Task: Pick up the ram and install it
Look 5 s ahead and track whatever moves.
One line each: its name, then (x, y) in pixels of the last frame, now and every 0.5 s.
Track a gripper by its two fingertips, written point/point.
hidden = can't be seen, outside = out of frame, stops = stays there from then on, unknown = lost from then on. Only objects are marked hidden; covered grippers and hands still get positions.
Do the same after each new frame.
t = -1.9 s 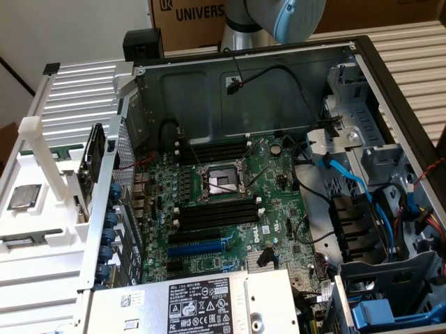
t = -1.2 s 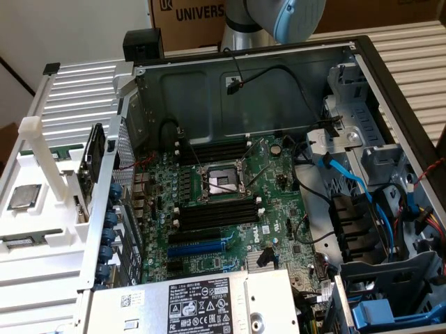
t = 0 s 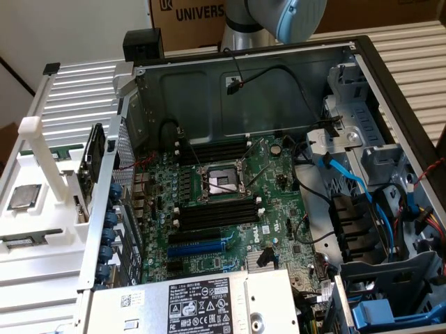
black robot gripper: outside outside outside outside outside outside (15, 217)/(20, 209) (18, 221)/(23, 212) (21, 224)/(26, 216) (24, 227)/(28, 219) (24, 230)/(29, 220)

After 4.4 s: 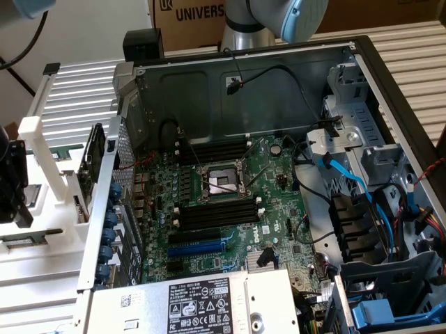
black robot gripper: (24, 227)/(28, 219) (24, 229)/(29, 219) (24, 231)/(30, 220) (25, 233)/(31, 222) (27, 235)/(32, 223) (29, 237)/(34, 225) (30, 240)/(35, 228) (33, 244)/(37, 231) stops

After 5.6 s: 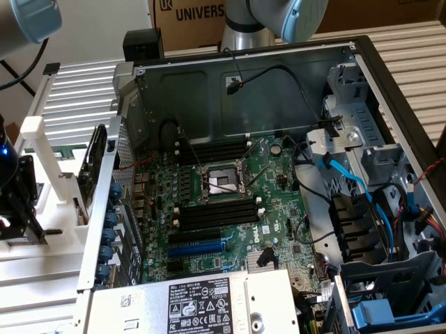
green RAM stick: (29, 237) (28, 236) (28, 235) (27, 234) (26, 233) (22, 224) (16, 214) (9, 203) (4, 191) (1, 180) (0, 169)
black robot gripper: (36, 240)/(37, 236) (35, 239)/(36, 235) (34, 238)/(36, 234) (34, 237)/(35, 233) (33, 236)/(35, 232) (27, 226)/(29, 222) (21, 216)/(23, 212) (14, 205)/(16, 201) (7, 193)/(9, 189) (3, 186)/(5, 182) outside

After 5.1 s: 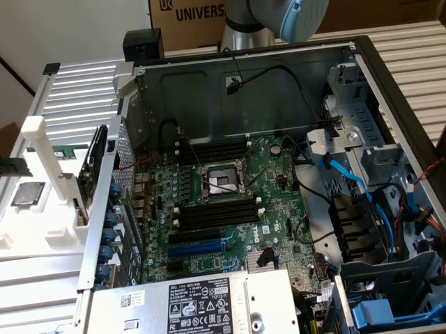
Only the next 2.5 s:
green RAM stick: (0, 166) (0, 155) (0, 144) (1, 134) (5, 124) (18, 111)
black robot gripper: outside outside outside outside (12, 124)/(14, 119) (28, 112)/(30, 107)

